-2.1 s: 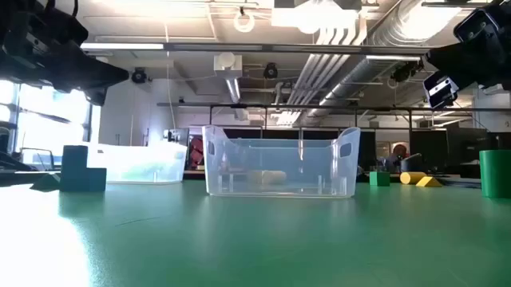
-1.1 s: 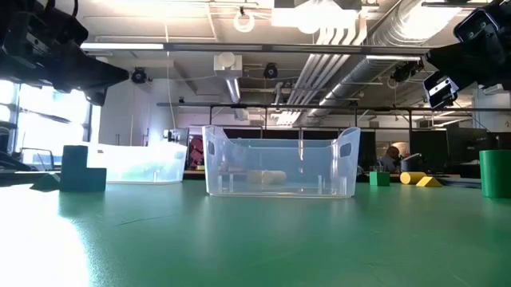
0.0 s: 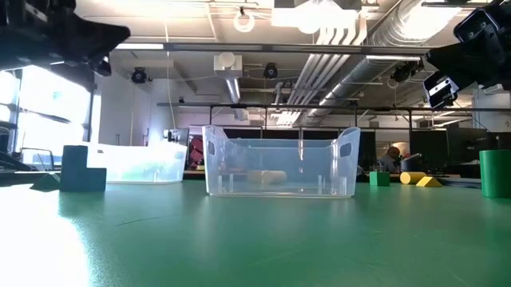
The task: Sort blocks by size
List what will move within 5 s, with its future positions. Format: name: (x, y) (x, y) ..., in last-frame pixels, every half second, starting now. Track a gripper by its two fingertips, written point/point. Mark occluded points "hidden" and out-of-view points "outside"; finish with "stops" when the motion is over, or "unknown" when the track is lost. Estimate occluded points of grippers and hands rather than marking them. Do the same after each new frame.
robot's left gripper: (132, 32)/(132, 32) (121, 87)/(121, 87) (67, 107)/(63, 99) (77, 143)/(74, 141) (80, 157)/(75, 158) (77, 159)/(75, 160) (31, 41)/(18, 29) outside outside outside outside

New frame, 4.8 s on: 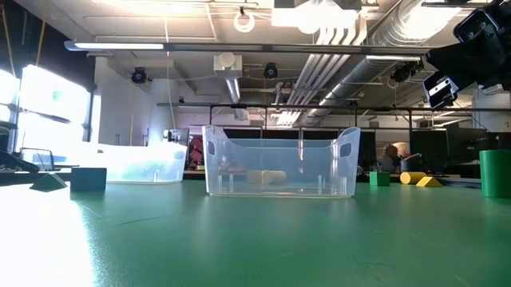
small yellow cube: (255, 176) (255, 176) (255, 176) (255, 176) (255, 176) (255, 176) (255, 176) (255, 176) (255, 176) hidden (208, 120)
robot's left gripper: outside outside (196, 38)/(181, 23) (251, 91)/(260, 88) (253, 143)/(261, 144) (245, 167)/(254, 168) (251, 174)/(257, 175) (251, 178)/(254, 178) (253, 177)/(254, 177) (244, 148)/(245, 148) (215, 124)/(216, 124)

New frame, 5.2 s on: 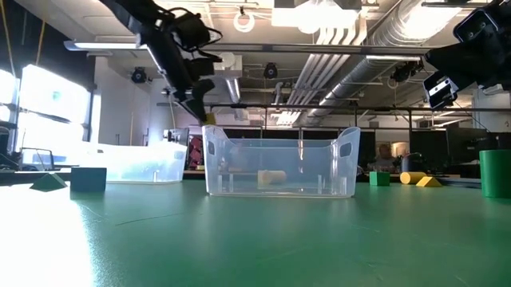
small yellow cube: (208, 120) (180, 125) hidden hidden hidden hidden hidden hidden hidden hidden hidden
robot's left gripper: (202, 121)/(204, 121) (159, 135)/(161, 136) (157, 161)/(160, 162) (159, 154)/(166, 156) (203, 117)/(211, 116) (222, 73)/(226, 65) (261, 81)/(267, 73) (279, 81)/(286, 74) (279, 80)/(286, 74) (281, 85)/(286, 82) (279, 96)/(284, 93)
robot's right gripper: (429, 59)/(429, 59) (429, 59)/(429, 59) (429, 59)/(429, 59) (429, 59)/(429, 59) (429, 59)/(429, 59) (429, 58)/(429, 59) (427, 43)/(426, 43) (402, 26)/(402, 26) (381, 73)/(381, 73) (375, 132)/(378, 132) (371, 166)/(382, 166)

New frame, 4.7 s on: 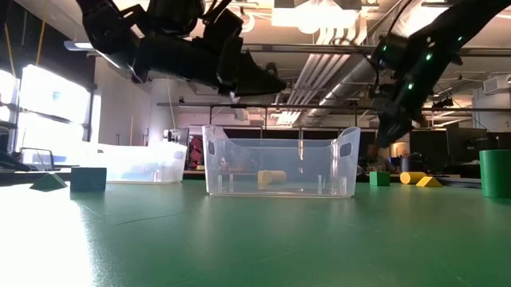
green cube: (379, 179) (380, 179) (379, 179) (365, 168) (332, 151) (299, 148) (281, 152) (284, 164) (288, 176) stops
robot's left gripper: (280, 91)/(285, 88) (279, 96)/(284, 93) (279, 96)/(284, 93) (278, 97)/(283, 95) (276, 90)/(282, 88) (264, 68)/(270, 66) (262, 75)/(267, 73) (260, 78)/(265, 77) stops
robot's right gripper: (377, 150)/(383, 151) (376, 174)/(387, 171) (373, 187)/(384, 184) (365, 183)/(371, 181) (315, 132)/(319, 133) (282, 123)/(282, 128) (269, 160)/(268, 162) (272, 134)/(270, 137) (326, 119)/(322, 118) (386, 114)/(381, 109) (432, 134)/(425, 127)

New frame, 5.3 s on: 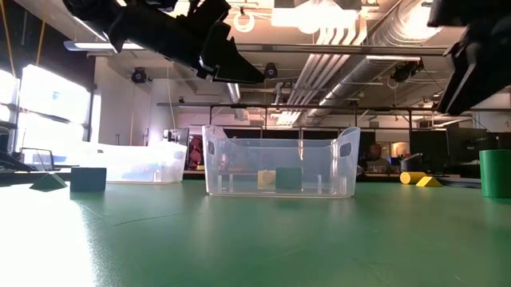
robot's right gripper: (453, 112)/(444, 111) (459, 48)/(448, 57) (426, 38)/(424, 46) (429, 99)/(434, 97) (453, 119)/(456, 118) (484, 137)/(481, 137) (497, 155)/(490, 154) outside (508, 174)/(499, 172) outside outside

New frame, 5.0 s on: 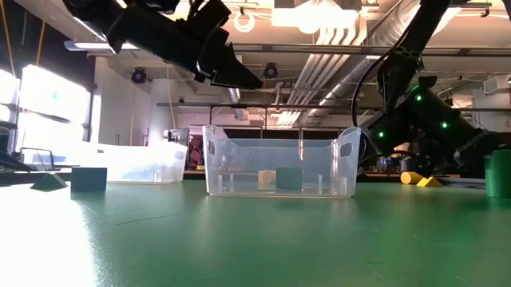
small yellow cube: hidden hidden (427, 176) (421, 176) (380, 148) (354, 111) (328, 73) (328, 68) (328, 68) (328, 69) hidden
robot's left gripper: (257, 86)/(262, 85) (257, 86)/(262, 85) (257, 86)/(262, 85) (257, 86)/(262, 85) (258, 84)/(263, 83) (289, 73)/(293, 82) (323, 55)/(329, 82) (331, 55)/(341, 81) (334, 62)/(340, 76) (333, 66)/(339, 73) (243, 84)/(249, 89)
robot's right gripper: outside (500, 186)/(497, 184) (436, 169)/(436, 169) (426, 169)/(426, 169) (387, 144)/(387, 144) (342, 105)/(342, 105) (339, 75)/(339, 75) (339, 71)/(339, 71) (340, 71)/(340, 71) (342, 75)/(340, 80) (343, 90)/(339, 101)

